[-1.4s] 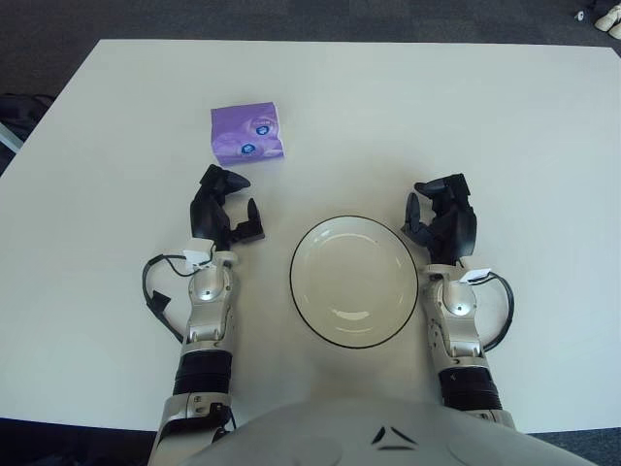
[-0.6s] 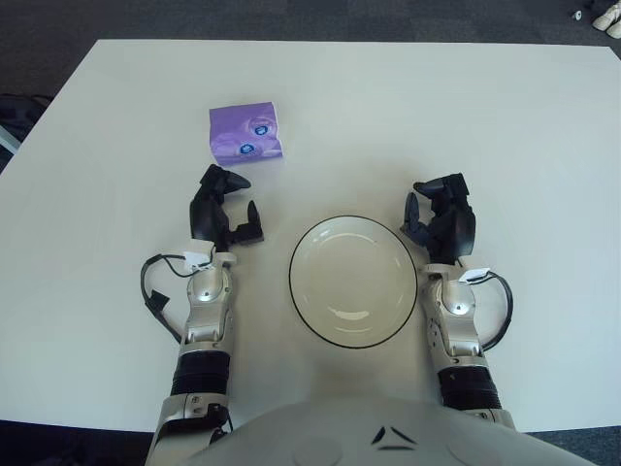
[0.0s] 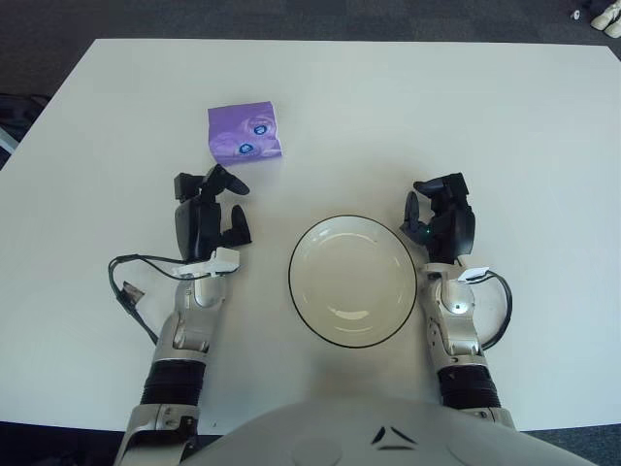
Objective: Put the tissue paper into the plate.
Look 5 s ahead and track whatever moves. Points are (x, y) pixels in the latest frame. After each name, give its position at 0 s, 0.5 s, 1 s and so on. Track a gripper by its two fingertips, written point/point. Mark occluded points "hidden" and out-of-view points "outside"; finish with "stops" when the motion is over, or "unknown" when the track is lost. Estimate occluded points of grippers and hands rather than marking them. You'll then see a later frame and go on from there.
left gripper: (237, 206)/(248, 191) (247, 196)/(248, 165) (258, 186)/(248, 139) (272, 180)/(252, 110) (257, 161)/(240, 81) (261, 161)/(248, 79) (259, 158)/(252, 77) (264, 164)/(261, 85) (271, 158)/(278, 81) (280, 160)/(298, 85) (284, 173)/(310, 107)

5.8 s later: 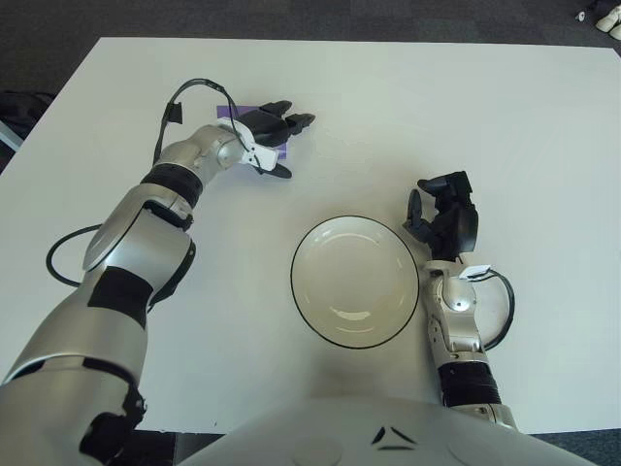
left gripper: (291, 175)/(314, 116) (295, 171)/(312, 108) (292, 169)/(304, 99) (284, 164)/(293, 88) (278, 158)/(284, 76) (273, 151)/(276, 65) (273, 160)/(275, 84) (277, 160)/(279, 88) (280, 161)/(282, 91) (283, 162)/(285, 95) (280, 162)/(287, 101)

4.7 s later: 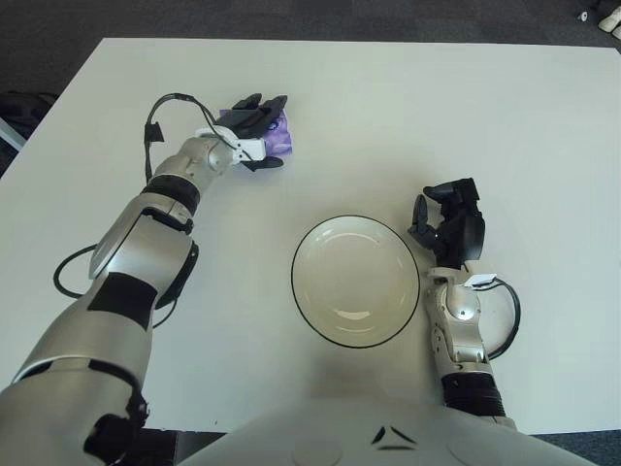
purple tissue pack: (255, 133) (256, 134) (256, 135) (255, 136) (253, 135) (250, 133) (252, 134) (260, 129) (268, 124) (277, 118) (298, 124)
left gripper: (283, 162)/(286, 96) (278, 161)/(287, 105) (276, 160)/(290, 111) (275, 159)/(293, 116) (275, 158)/(290, 116) (273, 152)/(280, 108) (271, 151)/(268, 106) (276, 144)/(272, 96) (280, 137)/(276, 87) (285, 130)/(280, 78) (302, 145)/(308, 88)

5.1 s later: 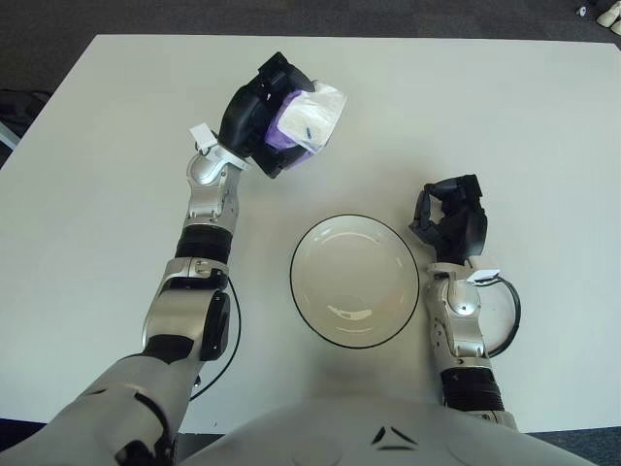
purple tissue pack: (302, 125) (331, 154) (334, 175) (342, 204) (341, 223) (341, 240) (340, 231) (345, 232) (352, 237) (357, 242) (358, 246)
black-rimmed white plate: (354, 282) (354, 282) (354, 282) (354, 282) (354, 282) (354, 282) (354, 282) (355, 283) (359, 292) (361, 297) (361, 297)
left gripper: (306, 148)/(313, 90) (322, 184)/(349, 128) (319, 203)/(360, 159) (318, 232)/(371, 196) (317, 250)/(371, 232) (318, 267)/(373, 266) (321, 259)/(374, 257) (326, 260)/(385, 242) (333, 259)/(406, 211) (335, 255)/(417, 189) (329, 249)/(413, 182)

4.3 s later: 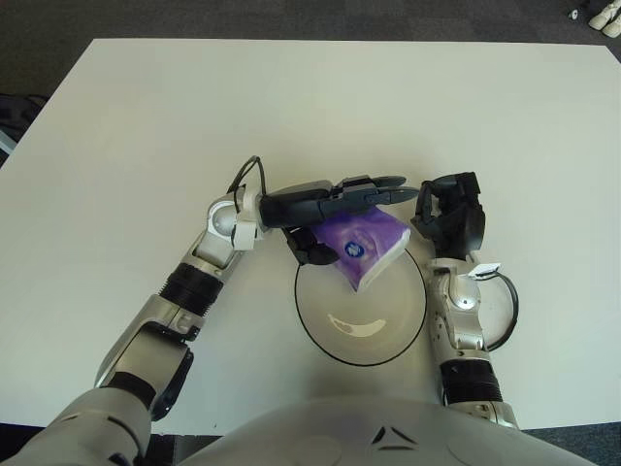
purple tissue pack: (356, 240) (357, 244) (359, 249) stops
left gripper: (338, 258)/(418, 192) (332, 251)/(414, 185) (326, 244)/(411, 177) (318, 231)/(399, 167) (303, 192)/(356, 145) (287, 153)/(314, 123) (273, 125)/(278, 110) (267, 139)/(272, 129) (267, 154)/(272, 147) (275, 170)/(279, 164) (282, 184)/(286, 178)

